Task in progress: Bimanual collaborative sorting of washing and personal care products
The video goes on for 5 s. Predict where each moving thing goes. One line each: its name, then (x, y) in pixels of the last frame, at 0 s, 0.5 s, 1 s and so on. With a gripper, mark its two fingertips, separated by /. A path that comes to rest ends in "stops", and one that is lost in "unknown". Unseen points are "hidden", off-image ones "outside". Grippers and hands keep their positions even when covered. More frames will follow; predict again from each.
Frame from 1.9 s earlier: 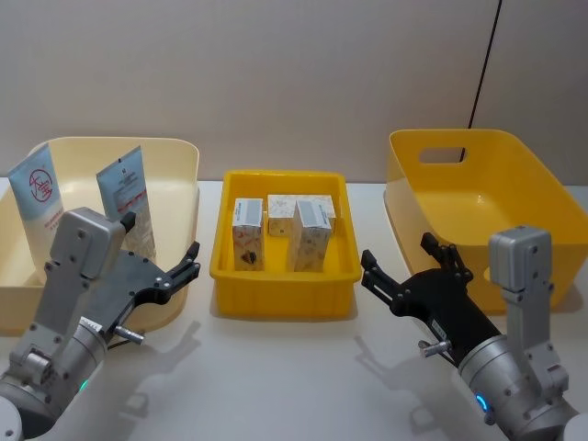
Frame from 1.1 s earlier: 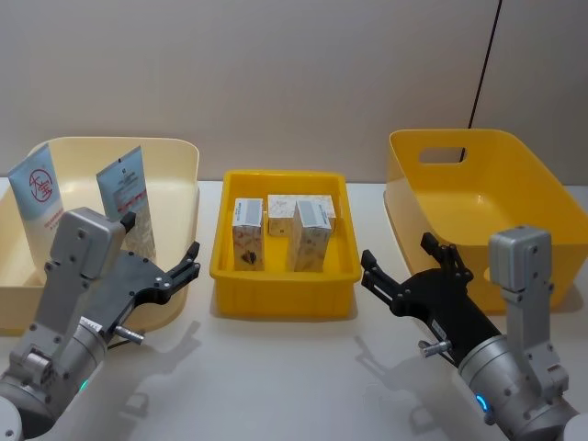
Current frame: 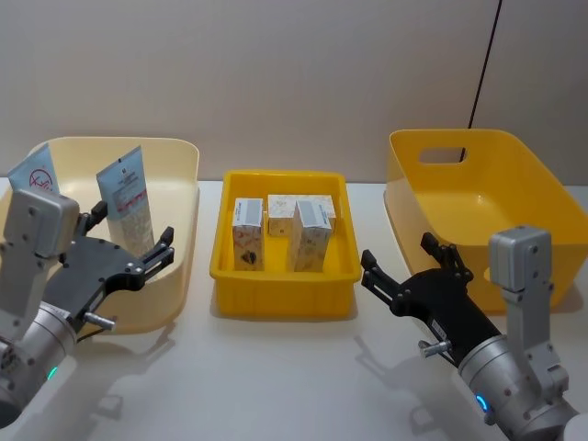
light blue and white cleanser tube: (130, 215) (130, 215) (130, 215) (130, 215) (130, 215) (130, 215) (131, 212) (132, 210) (138, 202) (160, 176) (183, 150)
robot's left gripper: (97, 200)/(162, 226) (80, 199)/(143, 217) (65, 205)/(125, 213) (70, 208)/(127, 213) (90, 201)/(144, 206) (102, 197)/(149, 202) (116, 197)/(139, 200) (119, 198)/(135, 199) (129, 180)/(144, 183) (148, 145)/(163, 150) (178, 119)/(193, 126)

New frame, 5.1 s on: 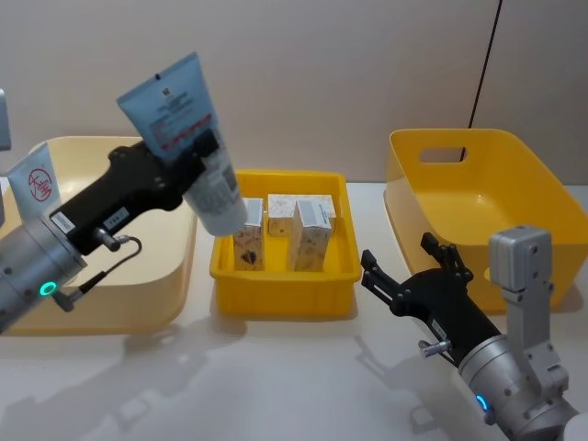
light blue and white cleanser tube: (187, 145) (234, 185) (257, 206) (264, 214) (266, 218) stops
robot's left gripper: (188, 119)/(202, 127) (248, 165)/(261, 175) (266, 186)/(278, 197) (270, 190)/(282, 202) (271, 191)/(284, 203) (272, 192)/(284, 204) (272, 192)/(284, 204) (272, 192)/(284, 204) (272, 192)/(284, 204) (272, 192)/(284, 204) (272, 190)/(289, 206)
robot's right gripper: (365, 255)/(424, 237) (365, 255)/(424, 237) (365, 255)/(424, 236) (354, 257)/(411, 232) (338, 275)/(389, 238) (311, 285)/(357, 242) (274, 273)/(320, 230) (238, 273)/(282, 226) (223, 274)/(264, 228) (225, 265)/(252, 235) (225, 264)/(249, 237)

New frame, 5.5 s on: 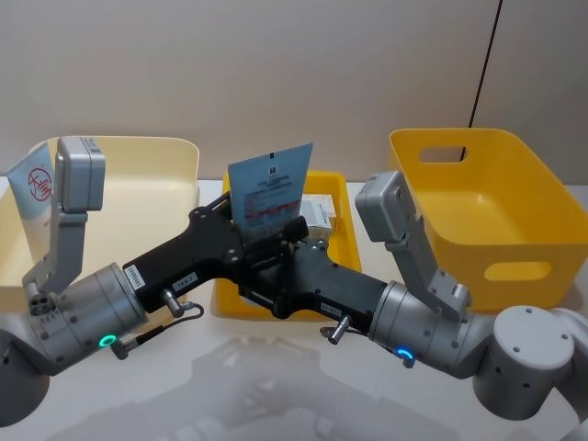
light blue and white cleanser tube: (269, 222) (313, 209) (372, 188) (453, 155) (519, 128) (536, 124) (518, 142) (508, 167) (502, 192) (498, 206) (507, 210)
robot's right gripper: (225, 264)/(248, 238) (254, 254)/(278, 229) (323, 221)/(350, 201) (403, 180)/(433, 163) (472, 150)/(505, 137) (498, 146)/(531, 137) (482, 170)/(513, 164) (467, 183)/(507, 176) (457, 189)/(512, 179) (460, 168)/(517, 157) (471, 130)/(533, 116)

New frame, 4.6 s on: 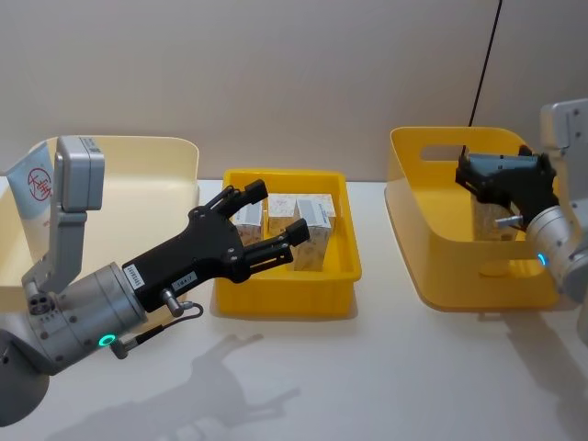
light blue and white cleanser tube: (497, 209) (509, 210) stops
robot's left gripper: (259, 179)/(300, 218) (259, 179)/(300, 218) (256, 181)/(298, 219) (231, 194)/(279, 229) (198, 204)/(251, 237) (159, 210)/(217, 241) (128, 211)/(190, 241) stops
robot's right gripper: (462, 159)/(520, 147) (473, 124)/(535, 110) (471, 121)/(534, 105) (430, 169)/(490, 152) (389, 222)/(448, 204) (365, 255)/(424, 236) (365, 255)/(424, 236) (357, 244)/(414, 225) (342, 228)/(398, 212) (323, 223)/(378, 208) (301, 227)/(356, 212)

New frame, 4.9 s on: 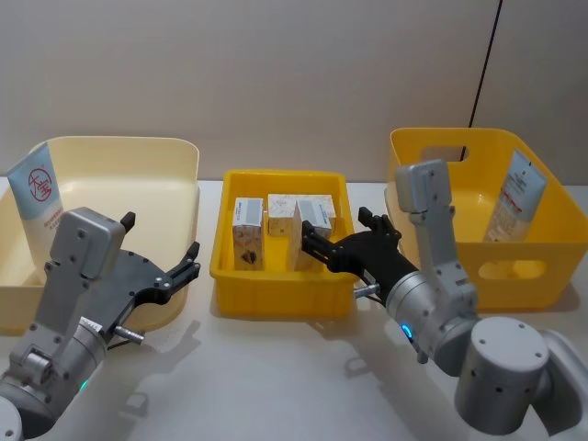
white patterned soap box: (309, 236) (309, 236) (309, 236) (309, 236) (309, 236) (309, 234) (312, 215) (335, 169) (401, 123) (474, 117) (506, 148)
robot's right gripper: (305, 227)/(360, 211) (291, 226)/(347, 212) (285, 225)/(341, 212) (284, 226)/(339, 213) (291, 223)/(330, 214) (299, 221)/(324, 215) (300, 201)/(325, 195) (319, 151)/(346, 144) (392, 98)/(422, 92) (476, 91)/(509, 87) (498, 128)/(530, 126)

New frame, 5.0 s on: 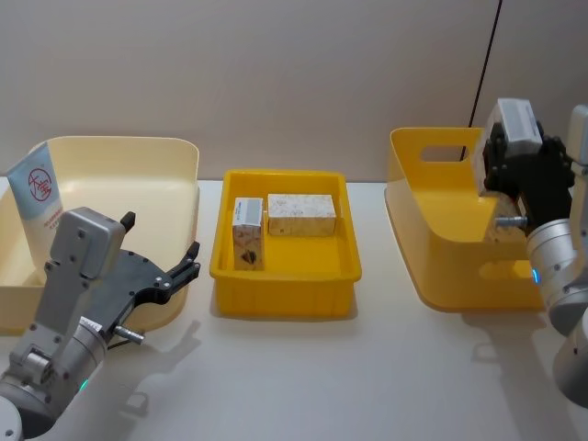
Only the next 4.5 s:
white patterned soap box: (506, 148) (485, 185) (449, 216) (437, 221) stops
robot's right gripper: (498, 128)/(530, 126) (474, 167)/(504, 166) (451, 185)/(499, 183) (441, 191)/(502, 188) (440, 192)/(501, 190) (438, 181)/(500, 178) (431, 175)/(494, 169) (393, 215)/(454, 203) (365, 254)/(424, 236) (365, 255)/(424, 237)

